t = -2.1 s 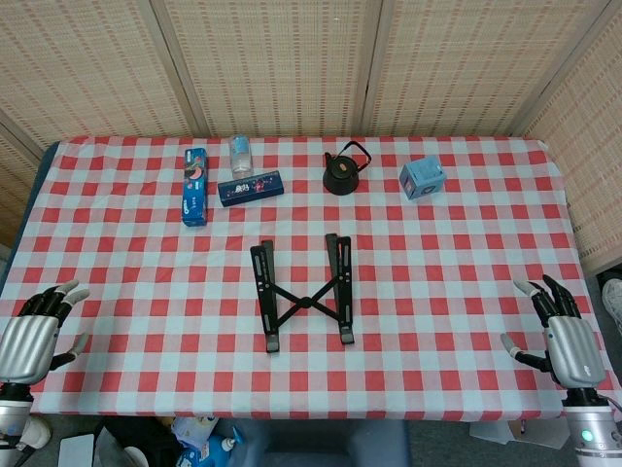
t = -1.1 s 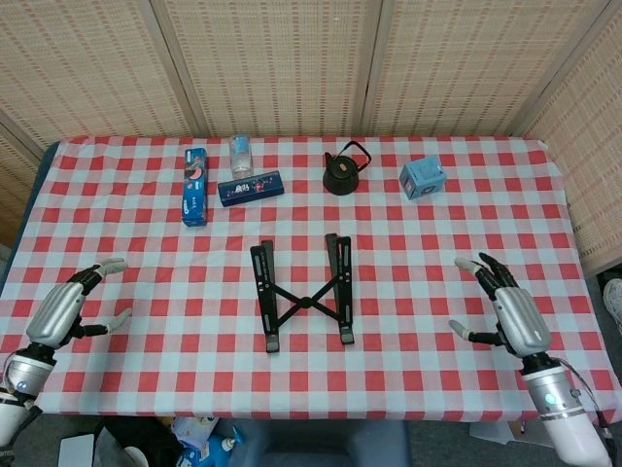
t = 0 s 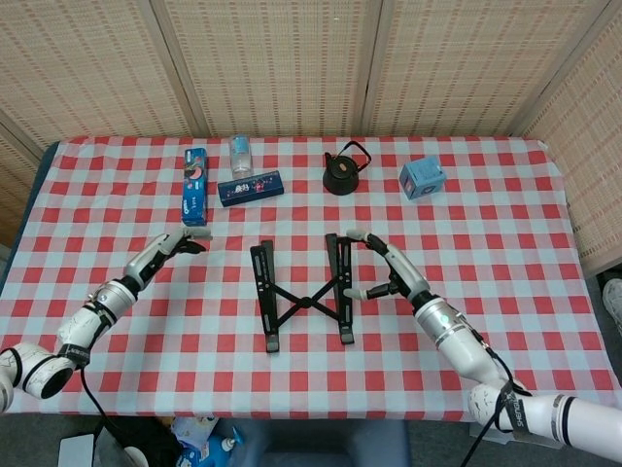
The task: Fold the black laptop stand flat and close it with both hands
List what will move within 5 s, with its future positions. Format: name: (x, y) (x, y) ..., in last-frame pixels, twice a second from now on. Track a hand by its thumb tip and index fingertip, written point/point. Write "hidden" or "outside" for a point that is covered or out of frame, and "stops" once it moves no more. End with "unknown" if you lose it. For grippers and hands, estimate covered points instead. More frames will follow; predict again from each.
black laptop stand: (303, 293) (287, 302) (285, 308) stops
left hand: (184, 243)/(210, 233) (201, 247)/(224, 257) (193, 264)/(208, 284) (172, 294)/(191, 315) (169, 326)/(183, 330) (176, 345)/(180, 326) (188, 350)/(192, 320) (217, 354)/(225, 321) (236, 356)/(238, 330) (245, 355)/(243, 332) (245, 353)/(243, 333)
right hand: (344, 292)/(346, 234) (326, 302)/(323, 244) (334, 332)/(323, 268) (356, 367)/(339, 298) (369, 371)/(353, 301) (381, 344)/(373, 275) (376, 329)/(371, 263) (363, 326)/(355, 265) (350, 330)/(340, 285) (344, 333)/(334, 295) (342, 333)/(332, 296)

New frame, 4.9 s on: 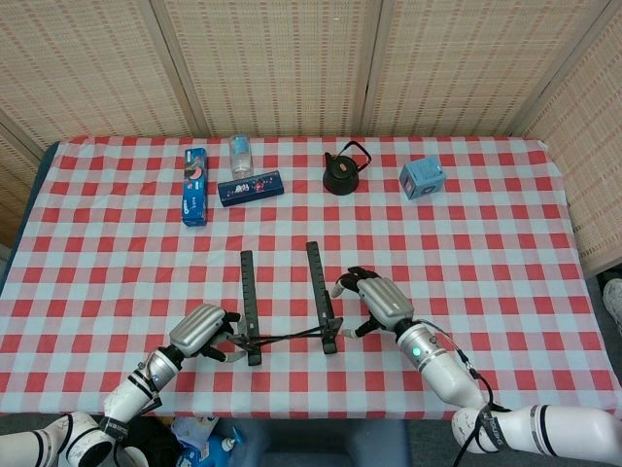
left hand: (245, 353)/(243, 333) (247, 352)/(245, 335) (252, 351)/(248, 337) (251, 350)/(247, 337) (250, 350)/(245, 337) (249, 349)/(244, 337) (249, 348)/(244, 337) (246, 346)/(242, 334) (243, 343)/(238, 332) (239, 340)/(233, 329) (232, 328)/(236, 306)
right hand: (342, 333)/(332, 296) (341, 332)/(332, 296) (339, 333)/(330, 297) (336, 334)/(328, 301) (331, 336)/(325, 309) (328, 338)/(324, 317) (328, 342)/(326, 324) (326, 337)/(327, 320) (326, 335)/(327, 318) (328, 339)/(326, 316) (326, 328)/(316, 284)

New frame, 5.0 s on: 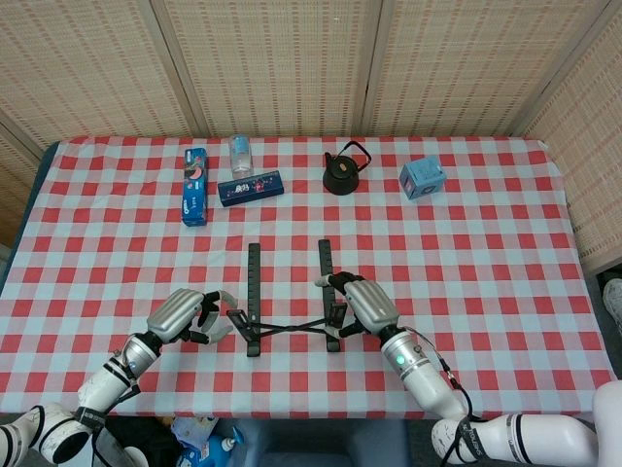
left hand: (232, 328)/(236, 306) (220, 301)/(225, 273) (203, 293)/(214, 253) (214, 291)/(237, 246) (229, 291)/(254, 246) (238, 294)/(260, 248) (242, 296)/(261, 249) (244, 298)/(262, 250) (243, 299)/(263, 250) (246, 301)/(265, 252) (248, 305)/(268, 254)
right hand: (326, 328)/(316, 284) (326, 303)/(326, 236) (337, 295)/(334, 230) (348, 317)/(316, 264) (351, 327)/(311, 282) (346, 322)/(311, 283) (338, 317)/(302, 280) (336, 315)/(298, 281) (332, 315)/(294, 280) (323, 314)/(286, 279) (311, 313)/(278, 276)

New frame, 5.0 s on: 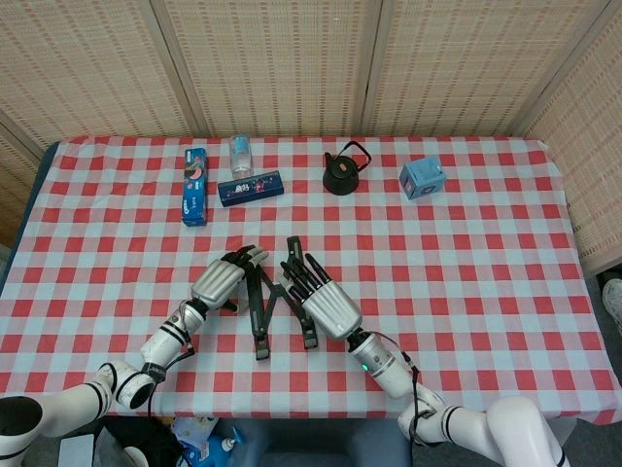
left hand: (248, 305)/(268, 254) (246, 306)/(266, 252) (226, 297)/(240, 242) (189, 283)/(196, 226) (177, 282)/(181, 225) (168, 281)/(169, 226) (165, 281)/(165, 226) (166, 281)/(164, 226) (167, 281)/(166, 226) (163, 282)/(163, 226) (136, 281)/(129, 223)
right hand: (311, 313)/(278, 276) (302, 314)/(269, 276) (297, 316)/(263, 286) (295, 319)/(258, 304) (296, 324)/(249, 320) (295, 323)/(241, 323) (294, 323)/(238, 325) (293, 323)/(246, 325) (293, 323)/(254, 325) (287, 324)/(236, 314) (338, 286)/(293, 244)

